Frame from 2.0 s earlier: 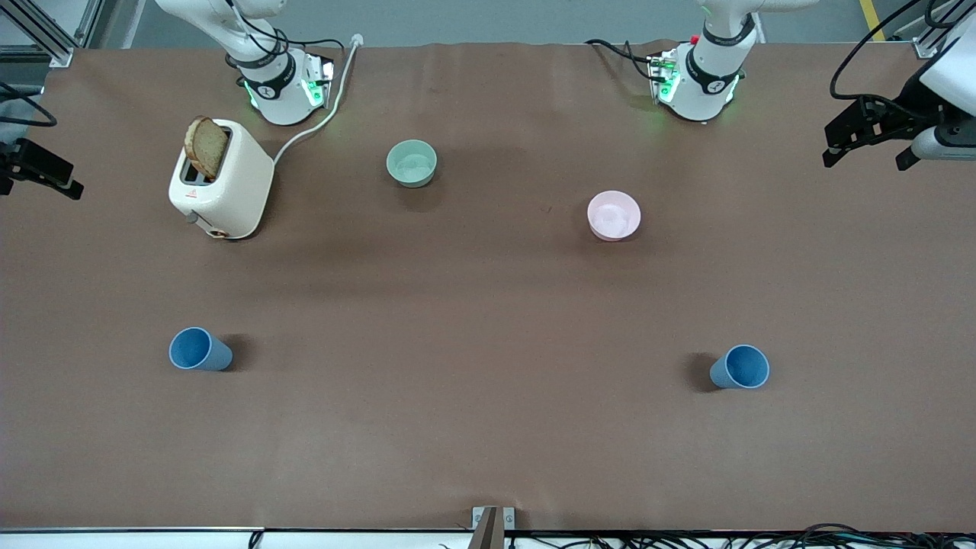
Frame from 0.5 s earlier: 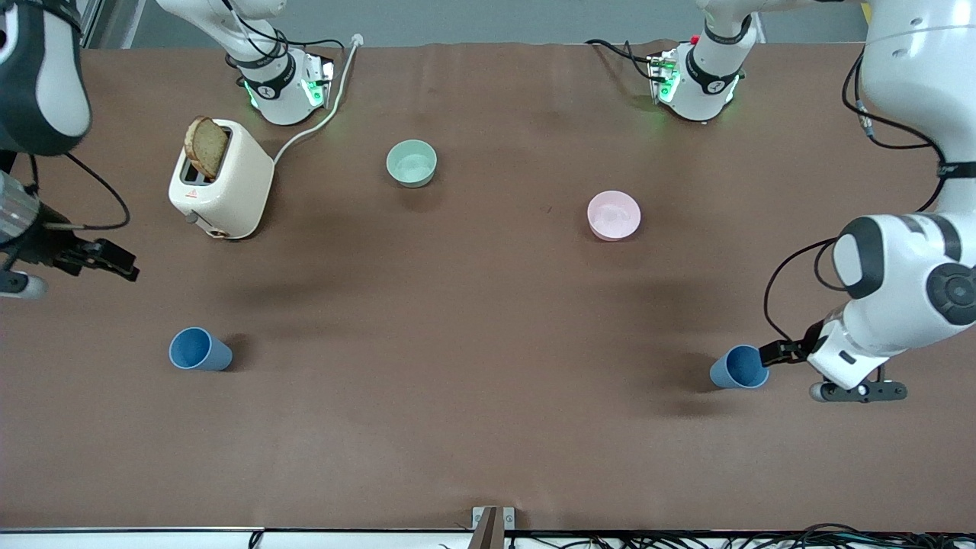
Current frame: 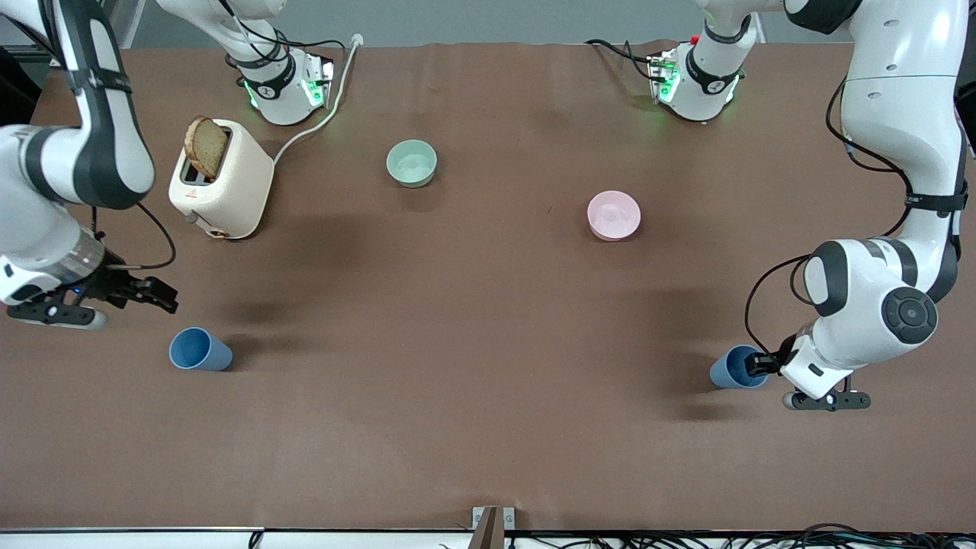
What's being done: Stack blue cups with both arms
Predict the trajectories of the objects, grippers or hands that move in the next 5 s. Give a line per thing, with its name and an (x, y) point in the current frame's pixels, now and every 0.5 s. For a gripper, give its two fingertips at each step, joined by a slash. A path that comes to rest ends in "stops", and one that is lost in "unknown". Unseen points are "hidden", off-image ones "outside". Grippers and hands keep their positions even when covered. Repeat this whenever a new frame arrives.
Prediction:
blue cup: (200, 349) (200, 349) (200, 349) (200, 349) (200, 341) (200, 318) (201, 296) (234, 273) (310, 248) (378, 235) (422, 236)
blue cup: (740, 368) (728, 373) (620, 340) (512, 291) (480, 275) stops
robot's left gripper: (750, 372)/(778, 372) (752, 374)/(754, 374) (634, 339)/(636, 339) (521, 279)/(524, 278) (489, 263)/(491, 262) (506, 284)/(531, 271) (630, 269)/(687, 253) (762, 225)/(829, 229) (795, 185)/(858, 190) (803, 182)/(869, 186) (804, 191)/(869, 195)
robot's right gripper: (126, 304)/(173, 309) (148, 328)/(190, 333) (147, 342)/(188, 348) (170, 349)/(195, 352) (183, 344)/(191, 345) (164, 331)/(166, 331) (163, 302)/(165, 302) (224, 270)/(226, 270) (289, 249)/(291, 249) (398, 232)/(399, 233) (463, 241)/(464, 241)

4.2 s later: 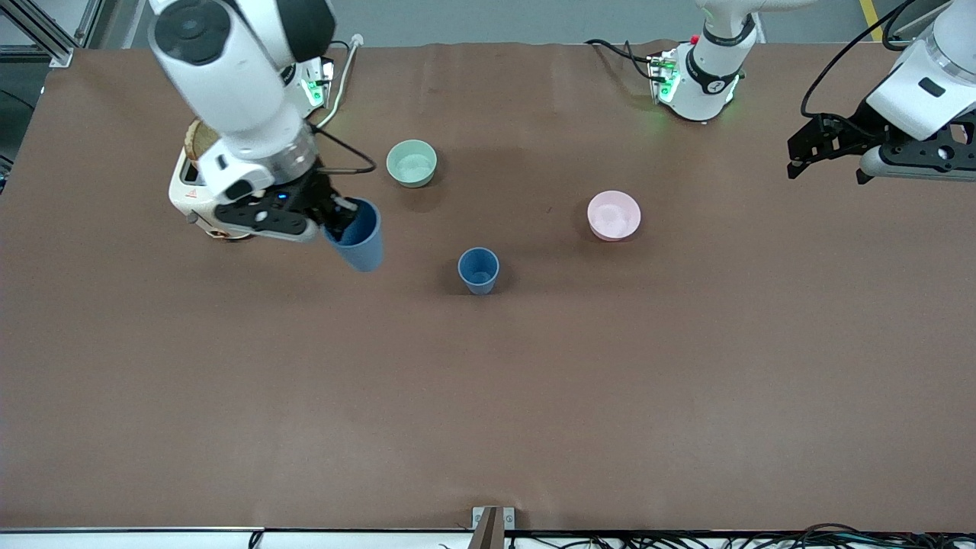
blue cup: (355, 235) (400, 235) (444, 236) (486, 237) (486, 242) (485, 247) (481, 251) (476, 254) (475, 256) (473, 261) (471, 268)
robot's left gripper: (792, 175)/(855, 180) (803, 188)/(869, 192) (808, 193)/(873, 196) (817, 198)/(882, 200) (836, 207)/(906, 209) (830, 210)/(900, 214) stops
robot's right gripper: (338, 235)/(340, 236) (446, 233)/(448, 233) (473, 242)/(474, 242) (467, 235)/(469, 235) (470, 241)/(471, 241) (468, 245)/(469, 245) (463, 249)/(465, 249) (458, 253)/(460, 253) (455, 255)/(457, 255) (450, 253)/(462, 256) (403, 255)/(445, 265)

